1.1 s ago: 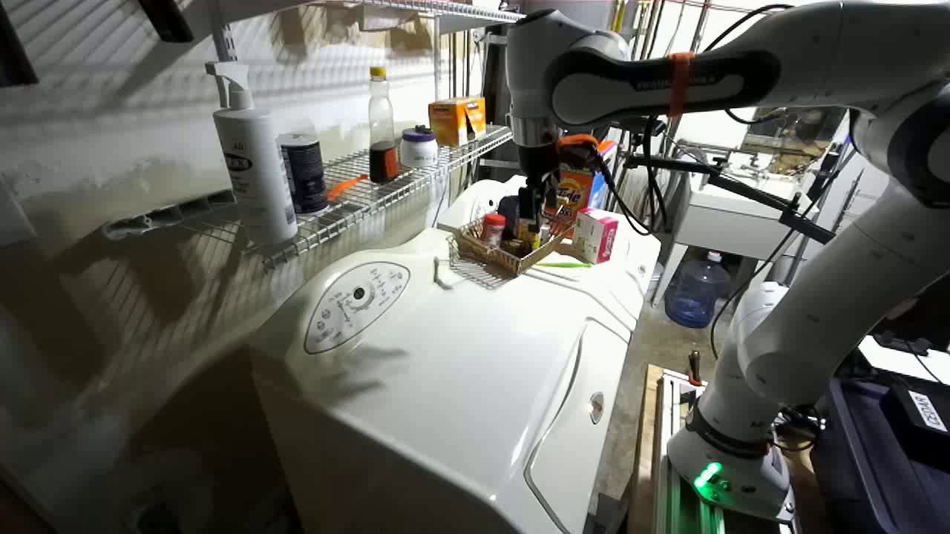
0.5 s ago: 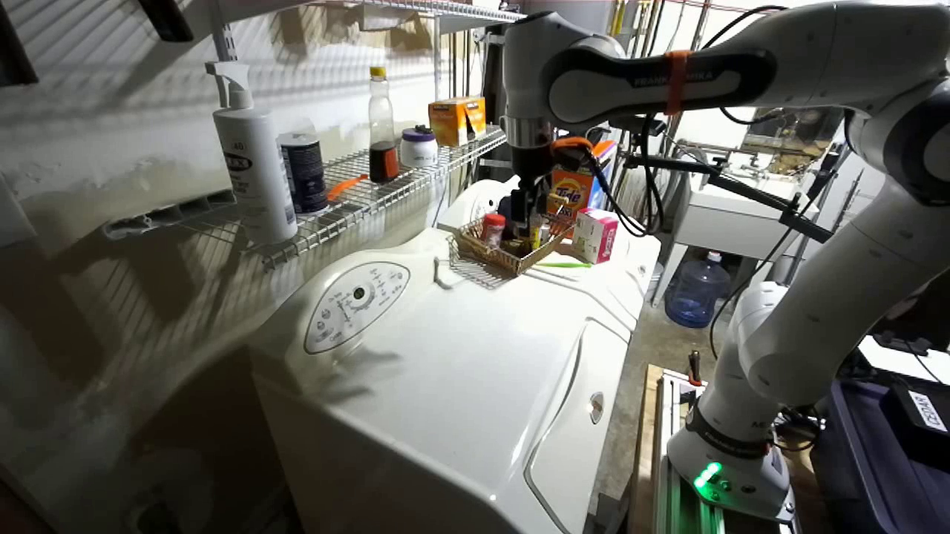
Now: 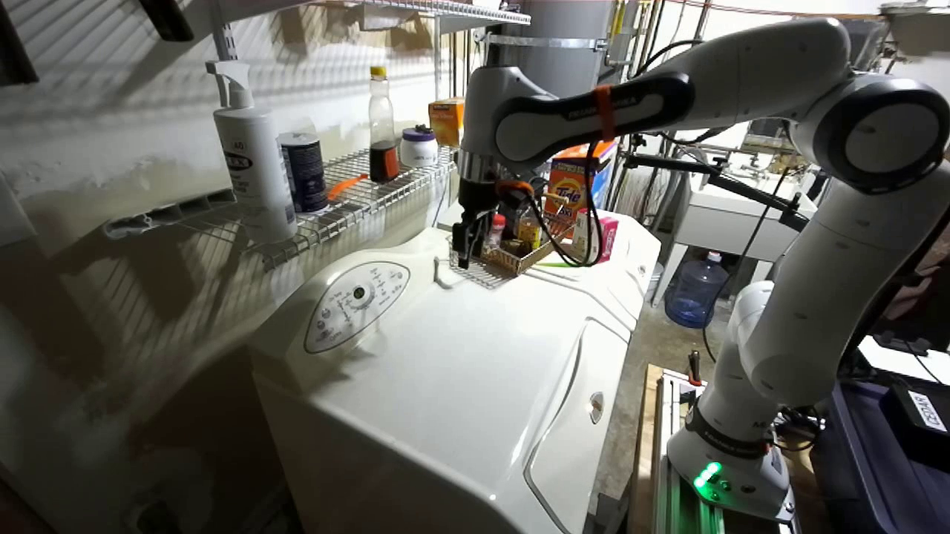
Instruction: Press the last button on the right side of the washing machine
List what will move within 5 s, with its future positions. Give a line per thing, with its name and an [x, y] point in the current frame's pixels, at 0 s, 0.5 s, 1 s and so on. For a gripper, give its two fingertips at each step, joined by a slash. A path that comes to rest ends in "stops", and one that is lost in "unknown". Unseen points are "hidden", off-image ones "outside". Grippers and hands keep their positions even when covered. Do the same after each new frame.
gripper: [476, 256]/[464, 266] [427, 288]/[424, 290] [407, 296]/[407, 296] [400, 296]/[400, 297] [395, 296]/[395, 296] stops

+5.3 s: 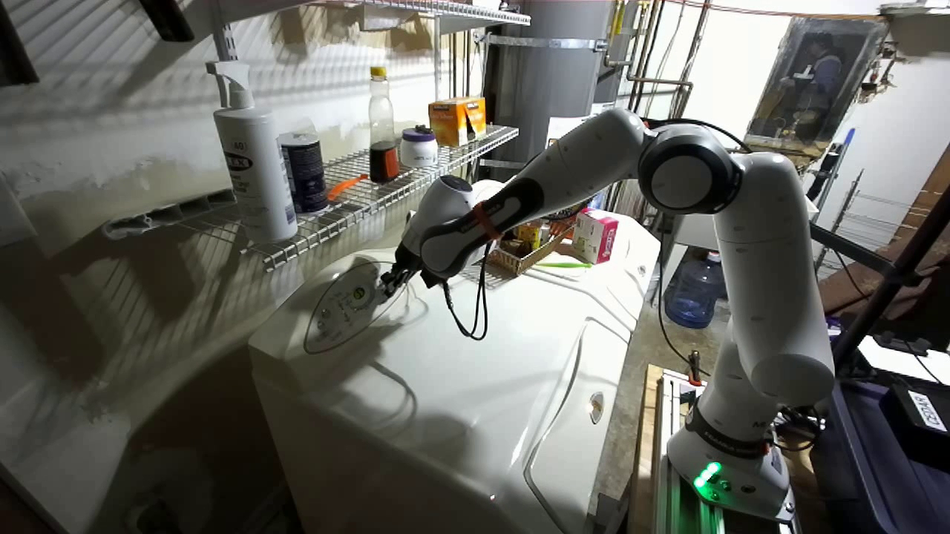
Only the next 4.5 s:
gripper: [389, 294]/[389, 294] [389, 296]/[389, 296] [388, 296]/[388, 296] [388, 296]/[387, 296] [387, 296]/[387, 296] [389, 296]/[388, 296] [410, 310]/[410, 310] [419, 291]/[414, 294] [424, 251]/[409, 255] [445, 247]/[426, 253]

